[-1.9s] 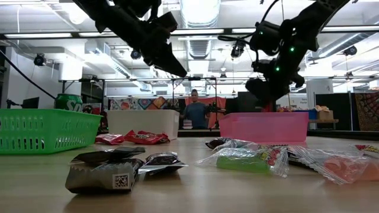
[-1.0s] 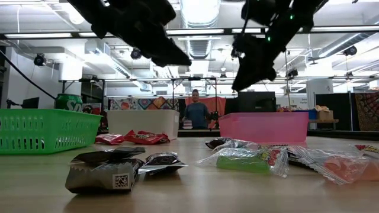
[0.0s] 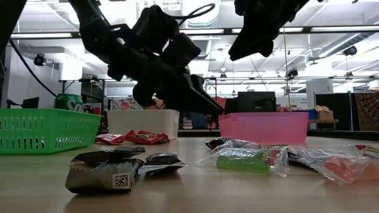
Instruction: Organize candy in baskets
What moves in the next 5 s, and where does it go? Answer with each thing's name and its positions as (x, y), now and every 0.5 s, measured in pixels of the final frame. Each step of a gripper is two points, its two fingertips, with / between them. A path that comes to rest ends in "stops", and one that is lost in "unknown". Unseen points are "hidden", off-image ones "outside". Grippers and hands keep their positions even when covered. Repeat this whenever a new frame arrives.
dark brown wrapped candy: (220, 144) (220, 144) (220, 144) (217, 129) (213, 114) (163, 89) (81, 83) hidden hidden hidden hidden
robot's left gripper: (220, 110)/(217, 112) (230, 128)/(227, 130) (229, 138)/(226, 139) (226, 140)/(226, 141) (221, 121)/(221, 121) (163, 80)/(163, 80) (73, 77)/(73, 77) (43, 98)/(42, 97) (54, 93)/(47, 86) (98, 52)/(92, 47) (123, 45)/(119, 43)
robot's right gripper: (231, 55)/(232, 59) (231, 60)/(232, 63) (231, 60)/(232, 63) (231, 60)/(232, 63) (229, 61)/(231, 64) (225, 60)/(228, 62) (223, 58)/(225, 59) (223, 58)/(225, 59) (223, 58)/(225, 59) (214, 49)/(215, 51) (215, 55)/(216, 57)

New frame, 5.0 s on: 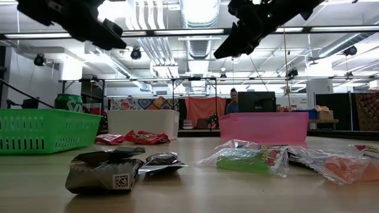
robot's left gripper: (123, 45)/(119, 43) (119, 73)/(118, 72) (121, 95)/(120, 95) (136, 106)/(135, 108) (147, 116)/(145, 118) (147, 117)/(143, 118) (153, 113)/(151, 113) (153, 112)/(151, 111) (136, 123)/(133, 122) (135, 122)/(131, 121) (134, 116)/(127, 116)
robot's right gripper: (215, 55)/(216, 57) (218, 63)/(220, 66) (221, 67)/(223, 69) (221, 67)/(223, 70) (223, 69)/(224, 72) (221, 69)/(222, 70) (212, 55)/(213, 56) (218, 60)/(219, 64) (259, 64)/(257, 72) (253, 70)/(251, 76) (241, 118)/(239, 123)

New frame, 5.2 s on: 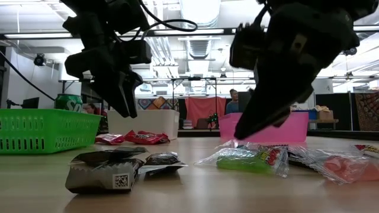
blue candy in clear wrapper: (238, 147) (225, 126) (212, 104) (200, 83) (175, 90) (161, 102) hidden hidden hidden hidden hidden
robot's left gripper: (133, 116)/(127, 116) (136, 115)/(130, 114) (134, 86)/(128, 86) (133, 22)/(130, 18) (113, 55)/(118, 50) (99, 79)/(106, 74) (100, 78)/(107, 73) (109, 76)/(113, 73) (121, 67)/(120, 57) (126, 53)/(124, 40) (130, 62)/(132, 53)
robot's right gripper: (239, 132)/(237, 137) (228, 159)/(229, 160) (201, 113)/(201, 113) (197, 78)/(197, 78) (175, 88)/(175, 88) (161, 102)/(161, 102) (161, 102)/(165, 106) (173, 74)/(175, 81) (169, 84)/(173, 87) (141, 122)/(146, 121) (142, 139)/(149, 136)

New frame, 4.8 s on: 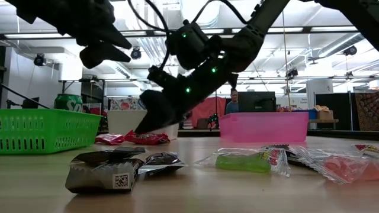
red KitKat bar: (145, 138) (145, 138) (143, 138) (176, 101) (232, 93) (261, 101) hidden hidden hidden hidden hidden
robot's left gripper: (129, 59)/(130, 48) (132, 68)/(134, 60) (144, 57)/(145, 50) (139, 65)/(139, 59) (142, 69)/(142, 63) (146, 70)/(146, 65) (143, 72)/(142, 65) (137, 88)/(138, 84) (134, 65)/(134, 61) (135, 62)/(135, 60) (134, 62)/(134, 61)
robot's right gripper: (139, 131)/(147, 129) (145, 146)/(150, 144) (146, 140)/(147, 140) (179, 87)/(180, 87) (242, 87)/(243, 87) (260, 106)/(266, 105) (240, 99)/(248, 101) (216, 81)/(221, 86) (183, 102)/(188, 105) (153, 121)/(157, 119) (160, 143)/(164, 141)

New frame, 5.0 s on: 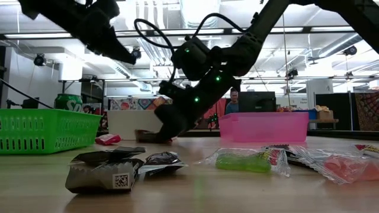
brown Hershey's bar: (152, 137) (152, 122) (178, 66) (174, 27) (175, 30) (174, 30) (88, 65) (66, 92) hidden hidden hidden
robot's left gripper: (134, 62)/(134, 61) (135, 75)/(135, 72) (145, 54)/(146, 48) (160, 35)/(159, 25) (174, 26)/(173, 17) (172, 20)/(172, 19) (100, 55)/(99, 55) (78, 88)/(78, 87) (84, 110)/(83, 108) (92, 95)/(90, 94) (118, 59)/(116, 56)
robot's right gripper: (160, 143)/(164, 141) (166, 123)/(166, 123) (188, 72)/(188, 72) (182, 38)/(182, 38) (181, 40)/(181, 41) (180, 37)/(181, 41) (180, 35)/(182, 48) (180, 41)/(183, 54) (180, 40)/(183, 54) (182, 53)/(186, 67) (256, 84)/(262, 97)

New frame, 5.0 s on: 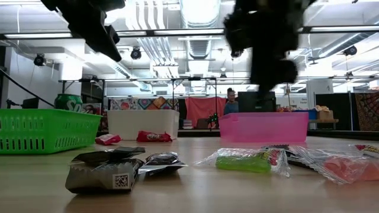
pink candy in clear wrapper: hidden hidden hidden hidden (348, 105) (277, 102) (207, 98) (164, 96) hidden hidden hidden
robot's left gripper: (118, 59)/(116, 56) (119, 61)/(117, 59) (121, 61)/(118, 59) (121, 61)/(118, 59) (124, 59)/(121, 56) (130, 56)/(129, 53) (113, 71)/(112, 69) (103, 76)/(102, 74) (101, 76)/(102, 74) (128, 81)/(128, 80) (152, 117)/(151, 121)
robot's right gripper: (256, 84)/(262, 97) outside outside outside (322, 83)/(322, 83) (231, 55)/(231, 55) (184, 78)/(184, 78) (162, 96)/(162, 96) (161, 88)/(166, 91) (183, 59)/(185, 64) (202, 54)/(204, 59)

